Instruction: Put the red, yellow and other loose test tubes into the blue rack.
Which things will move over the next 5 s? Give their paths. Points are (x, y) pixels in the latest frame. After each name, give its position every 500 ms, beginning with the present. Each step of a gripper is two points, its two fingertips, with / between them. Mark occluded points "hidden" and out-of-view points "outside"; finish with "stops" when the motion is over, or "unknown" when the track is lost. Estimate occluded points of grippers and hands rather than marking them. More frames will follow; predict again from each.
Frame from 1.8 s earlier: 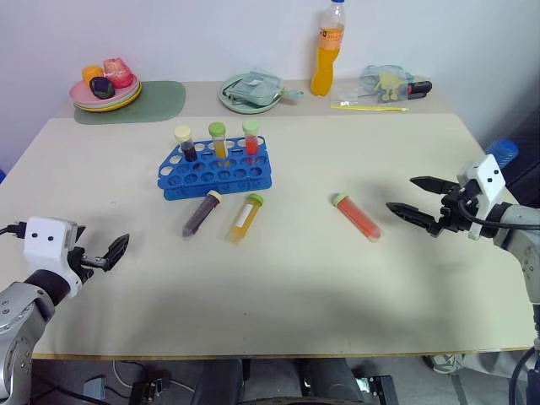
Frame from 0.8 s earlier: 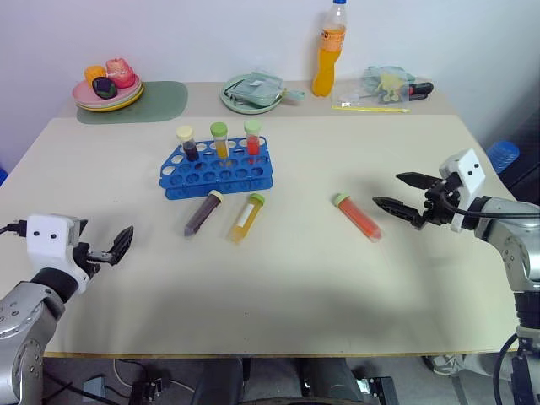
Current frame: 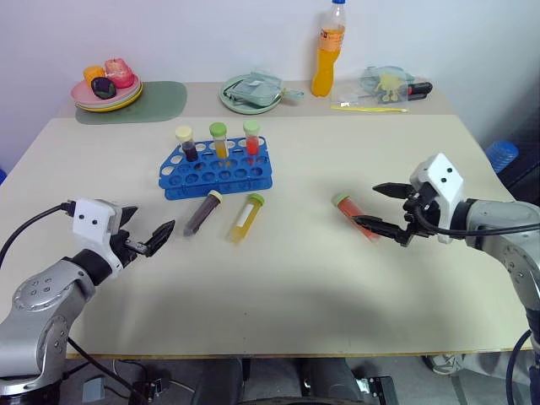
red test tube with green cap: (359, 217) (356, 217) (356, 217) (355, 217) (319, 192) (275, 162) (230, 132) (236, 146) (241, 146) stops
left gripper: (138, 207)/(175, 220) (198, 226)/(225, 256) (227, 234)/(251, 270) (232, 238)/(255, 276) (207, 225)/(236, 256) (177, 208)/(212, 229) (146, 191)/(187, 202) (155, 194)/(195, 211) (157, 192)/(197, 209) (159, 192)/(199, 210) (162, 195)/(203, 212)
right gripper: (372, 188)/(351, 218) (357, 193)/(334, 219) (357, 196)/(331, 216) (356, 203)/(339, 214) (322, 181)/(305, 189) (280, 151)/(261, 156) (237, 121)/(217, 124) (243, 133)/(224, 137) (249, 134)/(230, 138) stops

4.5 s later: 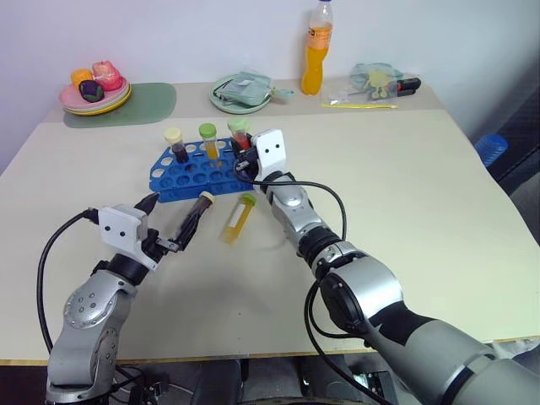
red test tube with green cap: (241, 148) (243, 148) (246, 149) (251, 151) (254, 159) (255, 163) (258, 163) (261, 162) stops
dark test tube with cream cap: (195, 214) (195, 214) (196, 215) (206, 221) (213, 225) (215, 226) (216, 225) (219, 224) (219, 224) hidden hidden
blue test tube rack: (208, 171) (209, 172) (211, 173) (213, 175) (213, 176) (214, 176) (217, 176) (219, 175) stops
left gripper: (159, 192)/(199, 210) (162, 195)/(203, 212) (162, 196)/(204, 214) (162, 197)/(204, 212) (162, 197)/(203, 211) (150, 201)/(191, 213) (145, 206)/(184, 220) (177, 199)/(209, 217) (217, 199)/(254, 217) (231, 207)/(268, 224) (238, 212)/(260, 223)
right gripper: (248, 134)/(230, 138) (250, 135)/(232, 138) (254, 136)/(235, 139) (259, 140)/(241, 143) (263, 140)/(237, 149) (295, 124)/(265, 140) (314, 137)/(290, 161) (297, 186)/(284, 219) (303, 201)/(294, 237) (304, 207)/(298, 244) (303, 202)/(295, 238)

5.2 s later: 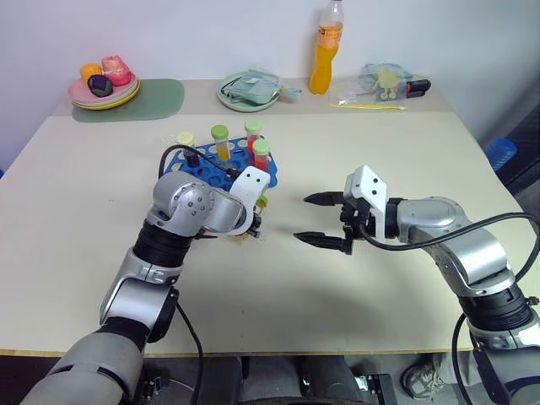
yellow test tube with green cap: (249, 219) (234, 217) (189, 154) (208, 133) (229, 152) (237, 151) (240, 150) (236, 155) (239, 158) (235, 167) (229, 167)
left gripper: (242, 214)/(256, 222) (229, 211)/(242, 220) (178, 149)/(201, 155) (197, 127)/(217, 131) (218, 145)/(236, 147) (228, 145)/(247, 148) (233, 145)/(251, 147) (227, 151)/(246, 153) (231, 153)/(249, 154) (224, 152)/(255, 159) (179, 149)/(221, 161)
right gripper: (303, 199)/(294, 235) (303, 198)/(293, 233) (297, 191)/(285, 224) (294, 181)/(279, 213) (296, 178)/(280, 209) (296, 177)/(280, 209) (294, 177)/(279, 208) (294, 175)/(278, 207) stops

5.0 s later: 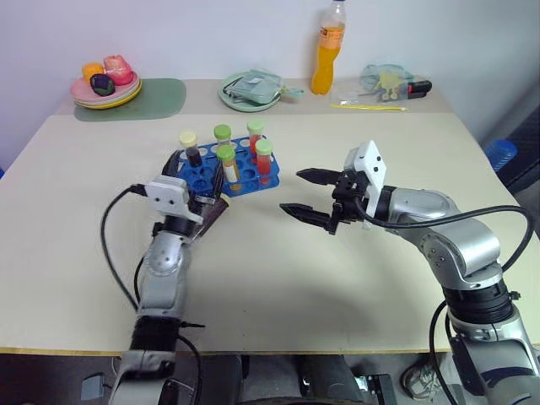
dark test tube with cream cap: (210, 217) (210, 217) (210, 217) (211, 217) (212, 224) (164, 154) (191, 152) (200, 155) (200, 160) (200, 165) (195, 170)
left gripper: (179, 149)/(221, 161) (186, 179)/(227, 197) (187, 213)/(221, 233) (205, 213)/(222, 222) (205, 217)/(222, 225) (153, 149)/(175, 149) (182, 145)/(202, 146) (191, 150)/(211, 150) (190, 154)/(210, 155) (190, 159)/(209, 160) (161, 166)/(200, 168)
right gripper: (296, 173)/(279, 205) (291, 195)/(285, 234) (287, 207)/(283, 248) (283, 212)/(280, 253) (283, 216)/(279, 257) (278, 204)/(272, 246) (275, 198)/(267, 238) (275, 196)/(267, 236) (274, 195)/(267, 236) (273, 195)/(265, 235) (280, 192)/(272, 231)

